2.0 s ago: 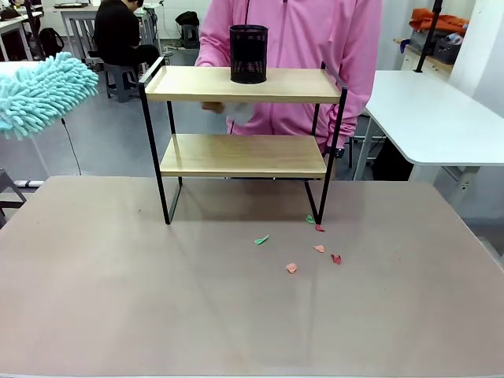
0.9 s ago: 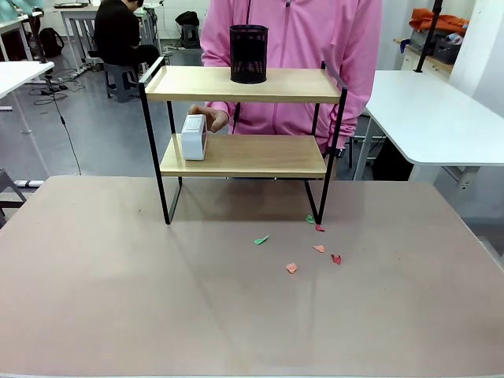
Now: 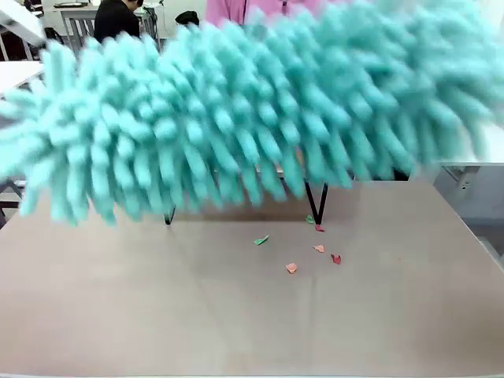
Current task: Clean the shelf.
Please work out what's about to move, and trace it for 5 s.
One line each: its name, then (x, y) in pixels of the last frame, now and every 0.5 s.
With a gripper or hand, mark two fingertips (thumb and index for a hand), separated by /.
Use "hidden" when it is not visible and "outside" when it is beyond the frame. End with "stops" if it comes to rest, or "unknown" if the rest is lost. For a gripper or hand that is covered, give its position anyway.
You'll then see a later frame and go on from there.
turquoise microfiber duster: (213, 114) (217, 203) (220, 221) (225, 237) (232, 255) (234, 256) (246, 267) (239, 254) (244, 253) stops
robot's left gripper: outside outside (32, 213)/(41, 220) (65, 228)/(71, 234) (77, 233)/(82, 239) (70, 233)/(76, 239) (71, 238)/(78, 243) (80, 234)/(85, 239) (86, 236)/(91, 241) stops
robot's right gripper: outside (454, 199)/outside (420, 219)/(465, 195) (383, 230)/(411, 196) (354, 258)/(378, 229) (341, 271)/(359, 241) (335, 271)/(350, 240) (340, 279)/(360, 245) (342, 283)/(352, 267) (342, 288)/(349, 275) (343, 286)/(346, 281)

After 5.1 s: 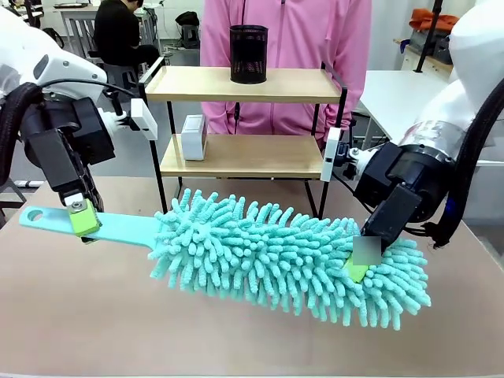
turquoise microfiber duster: (246, 253) (270, 248) (352, 208) (428, 120) (452, 143) (458, 168) (457, 169) (447, 156) (423, 124) (399, 92) (334, 52)
hand on the right: outside outside outside outside (335, 153)/(340, 158) (370, 136)/(366, 142) (410, 128)/(383, 125) (397, 125)/(378, 126) (374, 118)/(360, 121) (351, 111)/(341, 117) (319, 82)/(311, 88)
robot's left gripper: (80, 226)/(96, 242) (59, 195)/(92, 228) (18, 140)/(45, 179) (12, 108)/(32, 153) (2, 105)/(26, 152) (2, 105)/(25, 152) (2, 105)/(25, 152) (2, 105)/(25, 152) (2, 105)/(25, 152) (2, 105)/(25, 152) (53, 120)/(76, 167)
robot's right gripper: (343, 286)/(346, 281) (354, 279)/(357, 273) (446, 252)/(453, 245) outside outside (474, 194)/(477, 187) (474, 195)/(477, 187) (474, 206)/(487, 176) (476, 211)/(494, 171) (481, 209)/(501, 168) (459, 210)/(477, 165)

